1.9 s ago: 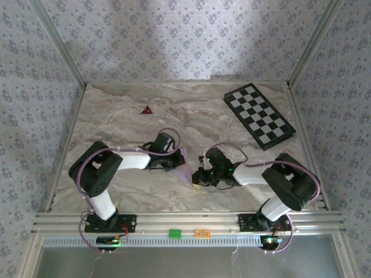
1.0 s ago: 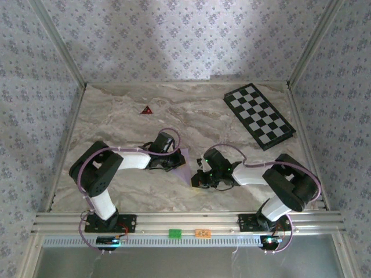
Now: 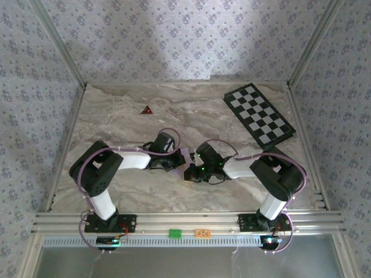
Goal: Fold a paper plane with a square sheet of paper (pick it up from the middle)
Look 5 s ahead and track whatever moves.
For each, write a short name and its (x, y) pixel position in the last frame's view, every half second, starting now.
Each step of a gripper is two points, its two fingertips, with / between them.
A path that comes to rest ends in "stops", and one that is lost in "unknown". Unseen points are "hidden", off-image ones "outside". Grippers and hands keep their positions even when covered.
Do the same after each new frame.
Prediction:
robot's left gripper: (184, 162)/(184, 162) (184, 163)/(185, 163) (184, 163)/(185, 163) (180, 159)/(180, 159) (171, 152)/(172, 152) (169, 142)/(169, 142) (183, 168)/(183, 168) stops
robot's right gripper: (184, 179)/(184, 179) (184, 182)/(184, 182) (185, 185)/(186, 185) (185, 185)/(186, 185) (185, 185)/(186, 185) (185, 186)/(185, 186) (185, 186)/(185, 186) (186, 181)/(187, 181) (187, 185)/(187, 185) (190, 191)/(191, 191) (197, 189)/(197, 189)

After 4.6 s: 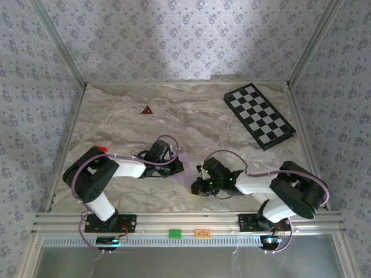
robot's left gripper: (183, 169)/(183, 169) (183, 169)/(183, 168) (183, 169)/(183, 168) (182, 166)/(182, 166) (186, 174)/(187, 174) (183, 172)/(183, 172) (175, 162)/(176, 161) (170, 155)/(170, 155) (174, 150)/(174, 150) (178, 163)/(178, 163) (178, 162)/(178, 162)
robot's right gripper: (191, 192)/(192, 192) (197, 185)/(197, 185) (187, 179)/(188, 179) (188, 182)/(189, 182) (188, 182)/(188, 182) (187, 182)/(188, 182) (187, 182)/(187, 182) (187, 182)/(187, 182) (188, 183)/(188, 183) (188, 181)/(188, 182) (182, 177)/(183, 177)

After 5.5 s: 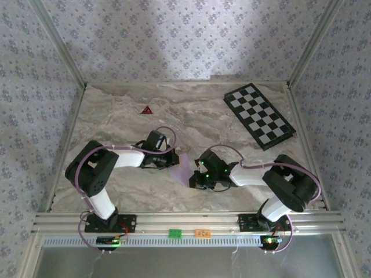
robot's right gripper: (189, 186)/(190, 186) (194, 182)/(199, 183) (197, 190)/(201, 192) (196, 189)/(200, 191) (196, 188)/(200, 190) (195, 188)/(199, 190) (195, 189)/(199, 191) (196, 188)/(200, 191) (194, 186)/(198, 189) (191, 180)/(195, 182) (193, 180)/(193, 180)

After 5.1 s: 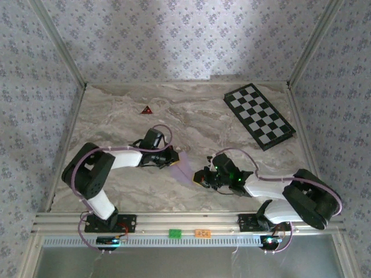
lavender paper sheet: (181, 169) hidden hidden hidden hidden (185, 159) (187, 160) (189, 162) (191, 163) stops
robot's left gripper: (179, 160)/(179, 160) (171, 147)/(179, 143) (163, 154)/(174, 149) (139, 153)/(150, 146) (137, 155)/(147, 147) (145, 158)/(154, 151) (149, 159)/(158, 152) (151, 158)/(158, 152) (166, 160)/(168, 159) (184, 155)/(184, 155) (184, 160)/(184, 160)
robot's right gripper: (192, 179)/(193, 179) (195, 170)/(195, 170) (209, 159)/(210, 159) (206, 163)/(207, 162) (182, 177)/(189, 174) (192, 165)/(193, 165) (186, 171)/(187, 171) (185, 172)/(186, 173) (192, 164)/(194, 165) (205, 162)/(209, 165) (201, 165)/(206, 168)

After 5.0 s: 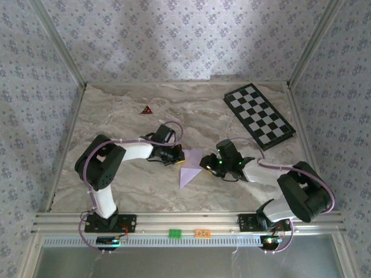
robot's left gripper: (184, 160)/(184, 160) (184, 160)/(185, 160) (184, 160)/(185, 160) (184, 160)/(185, 160) (185, 160)/(185, 160) (185, 160)/(185, 160) (185, 160)/(185, 160) (180, 149)/(186, 147) (179, 169)/(185, 170) (184, 172)/(191, 177) (184, 173)/(191, 179)
robot's right gripper: (201, 165)/(206, 168) (198, 163)/(202, 167) (196, 157)/(200, 161) (196, 157)/(200, 160) (197, 161)/(200, 163) (196, 160)/(199, 162) stops

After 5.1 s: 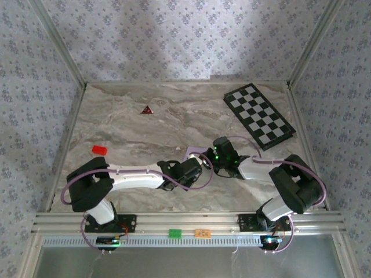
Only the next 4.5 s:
robot's left gripper: (184, 173)/(191, 178) (183, 172)/(189, 177) (180, 173)/(186, 177) (181, 173)/(186, 177) (183, 173)/(187, 175) (184, 172)/(187, 175) (185, 173)/(186, 173) (181, 173)/(182, 173) (184, 173)/(185, 173) (188, 175)/(188, 175)
robot's right gripper: (198, 159)/(199, 160) (198, 159)/(198, 159) (198, 159)/(198, 159) (198, 159)/(198, 159) (198, 159)/(198, 159) (198, 159)/(198, 159) (197, 158)/(199, 161) (218, 151)/(223, 157) (222, 157)/(228, 164) (221, 158)/(226, 164)

